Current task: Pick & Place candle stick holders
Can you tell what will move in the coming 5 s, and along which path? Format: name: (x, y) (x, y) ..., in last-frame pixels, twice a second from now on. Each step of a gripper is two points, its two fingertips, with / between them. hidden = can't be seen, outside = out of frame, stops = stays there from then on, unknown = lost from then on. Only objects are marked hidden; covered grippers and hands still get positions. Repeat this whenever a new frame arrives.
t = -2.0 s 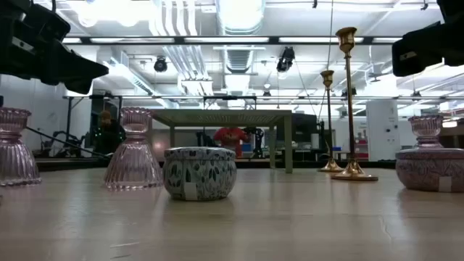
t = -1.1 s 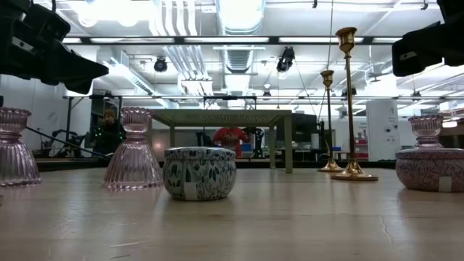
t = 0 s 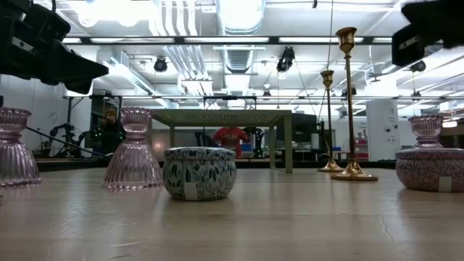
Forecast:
tall brass candlestick holder: (352, 104) (352, 104) (352, 104) (352, 104) (350, 99) (349, 93) (325, 52) (287, 32) (263, 49) (262, 70) (261, 73)
robot's right gripper: (404, 6)/(404, 6) outside/(388, 1) (368, 40)/(359, 54) (353, 63)/(349, 71) (343, 73)/(342, 76) (342, 64)/(342, 64) outside outside (259, 22)/(259, 22) (256, 53)/(256, 53) (259, 58)/(259, 58)

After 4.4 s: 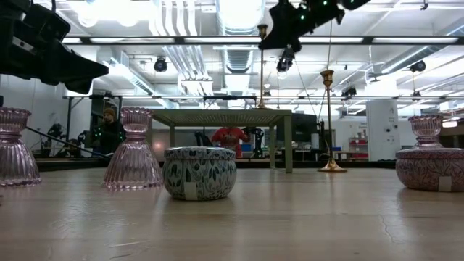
tall brass candlestick holder: (262, 69) (261, 72) (261, 75) stops
robot's right gripper: (258, 48)/(258, 48) (259, 56)/(259, 57) (258, 61)/(258, 61) (257, 61)/(259, 63) (255, 59)/(260, 63) (277, 44)/(281, 49) (320, 38)/(320, 46) (343, 69)/(342, 74) (326, 91)/(327, 93) (323, 91)/(324, 92) (320, 89)/(320, 89)

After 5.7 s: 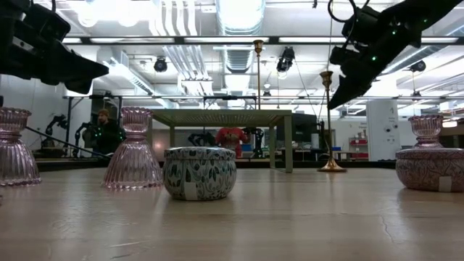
tall brass candlestick holder: (329, 121) (333, 122) (330, 122) (331, 121) (331, 120) (327, 100) (319, 65) (272, 51) (233, 53) (223, 65) (223, 72)
robot's right gripper: (327, 108)/(328, 109) (332, 119)/(335, 119) (328, 118)/(331, 119) (319, 108)/(323, 109) (321, 108)/(321, 108) (319, 91)/(319, 91) (309, 51)/(309, 51) (260, 20)/(260, 21) (218, 33)/(218, 34) (213, 59)/(214, 59) (215, 61)/(215, 62)

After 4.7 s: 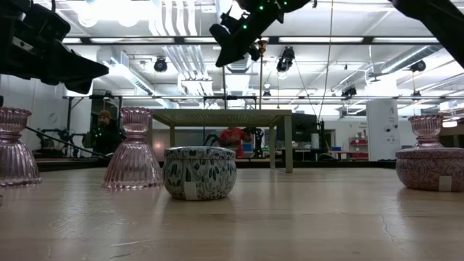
robot's right gripper: (217, 64)/(217, 64) (215, 61)/(215, 61) (215, 62)/(215, 62) (213, 62)/(215, 64) (214, 69)/(219, 71) (218, 81)/(222, 83) (213, 99)/(213, 99) (214, 106)/(214, 106) (213, 104)/(213, 104) (214, 103)/(214, 103) (216, 102)/(216, 102)

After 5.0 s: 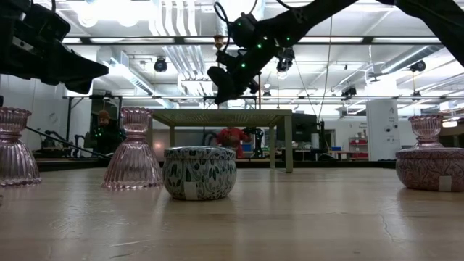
robot's left gripper: (109, 81)/(108, 81) (109, 81)/(108, 81) (109, 81)/(108, 81) (109, 81)/(108, 81) (109, 81)/(108, 81) (109, 82)/(108, 82) (110, 79)/(110, 79) (118, 48)/(117, 47) (111, 27)/(109, 23) outside outside
robot's right gripper: (216, 102)/(216, 102) (219, 103)/(219, 103) (220, 102)/(220, 102) (212, 103)/(212, 103) (235, 59)/(235, 59) (296, 7)/(295, 7) outside (354, 23)/(354, 23) (376, 29)/(376, 29) (379, 42)/(378, 42) (378, 48)/(378, 48)

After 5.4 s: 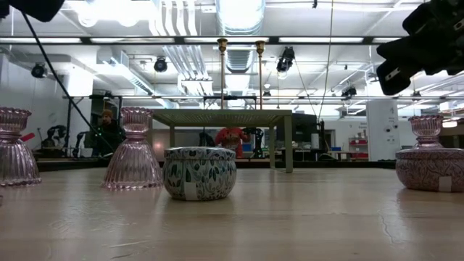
tall brass candlestick holder: hidden hidden hidden hidden hidden hidden (42, 42) (82, 23) (131, 16) (156, 22) (173, 25)
robot's left gripper: outside outside outside outside (18, 3)/outside outside outside outside outside (174, 7)/(177, 1) (184, 6)/(187, 0)

